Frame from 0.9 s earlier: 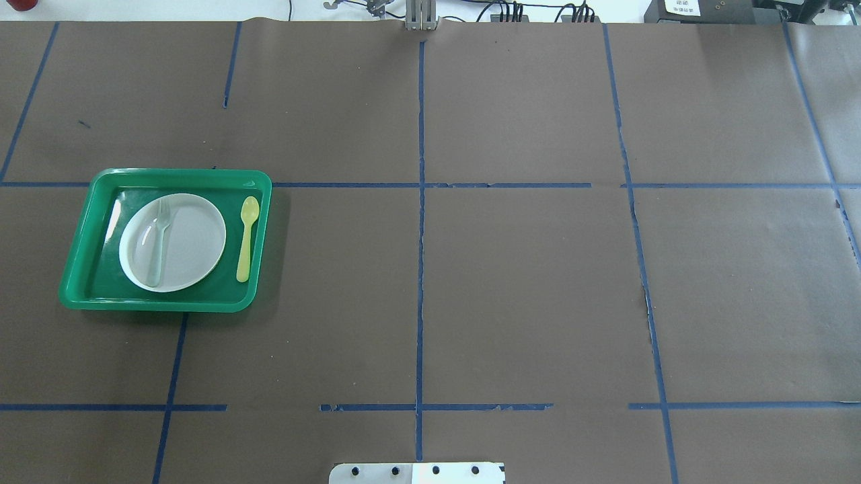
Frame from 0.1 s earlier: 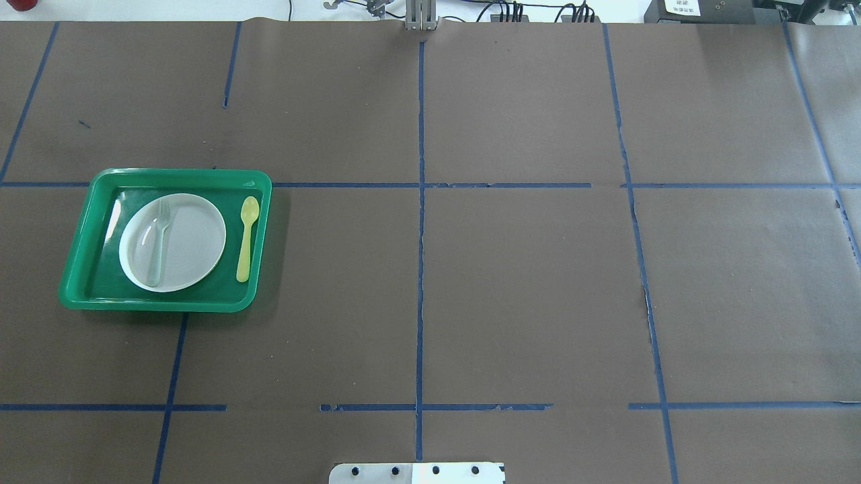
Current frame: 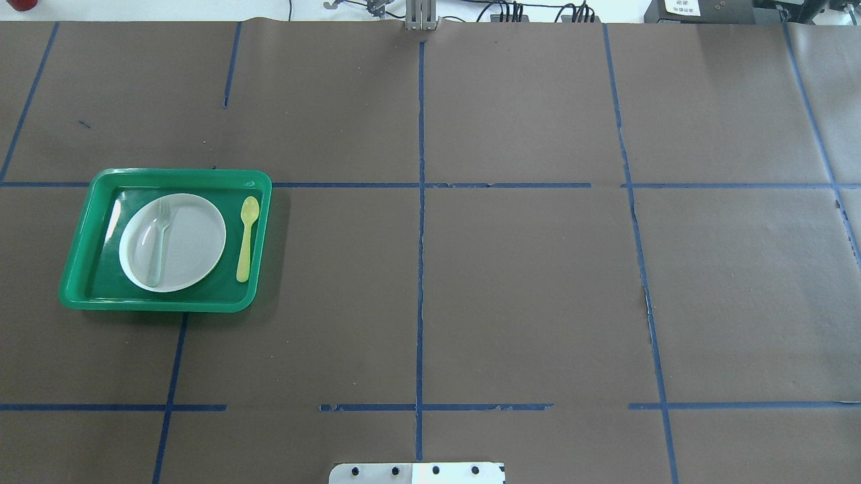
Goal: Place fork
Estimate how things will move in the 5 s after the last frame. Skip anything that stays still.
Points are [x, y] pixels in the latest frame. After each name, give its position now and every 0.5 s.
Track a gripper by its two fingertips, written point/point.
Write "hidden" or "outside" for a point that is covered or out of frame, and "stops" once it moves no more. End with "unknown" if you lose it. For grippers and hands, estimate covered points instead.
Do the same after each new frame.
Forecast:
pale translucent plastic fork: [160, 241] [160, 241] [160, 241] [160, 241] [160, 241] [160, 241] [160, 241] [159, 242] [152, 228] [133, 214] [105, 214]
robot's left gripper: outside outside outside [82, 200]/[131, 209] [122, 220]/[166, 227] [132, 232]/[173, 237] [143, 237]/[179, 242] [153, 243]/[169, 245] [153, 236]/[161, 237] [122, 204]/[131, 205] [95, 212]/[104, 213]

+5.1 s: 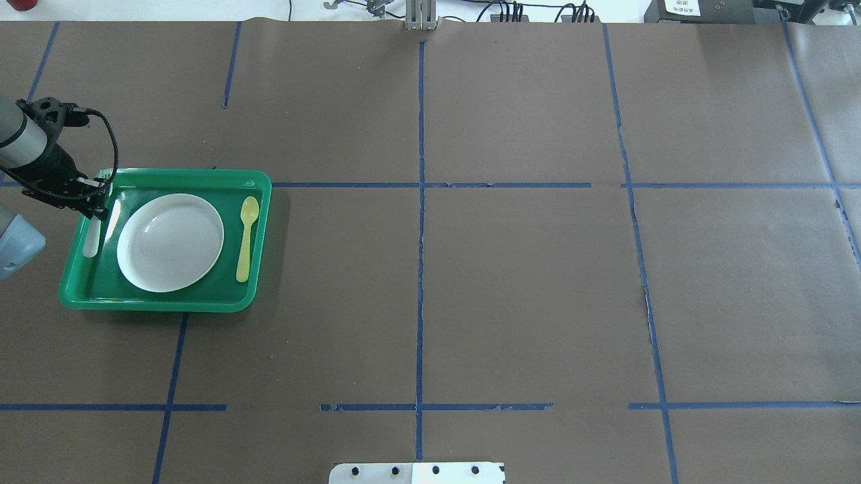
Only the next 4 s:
robot's left gripper: [93, 215]/[101, 215] [95, 217]/[104, 218] [100, 220]/[109, 220] [75, 204]/[115, 206] outside outside outside outside outside

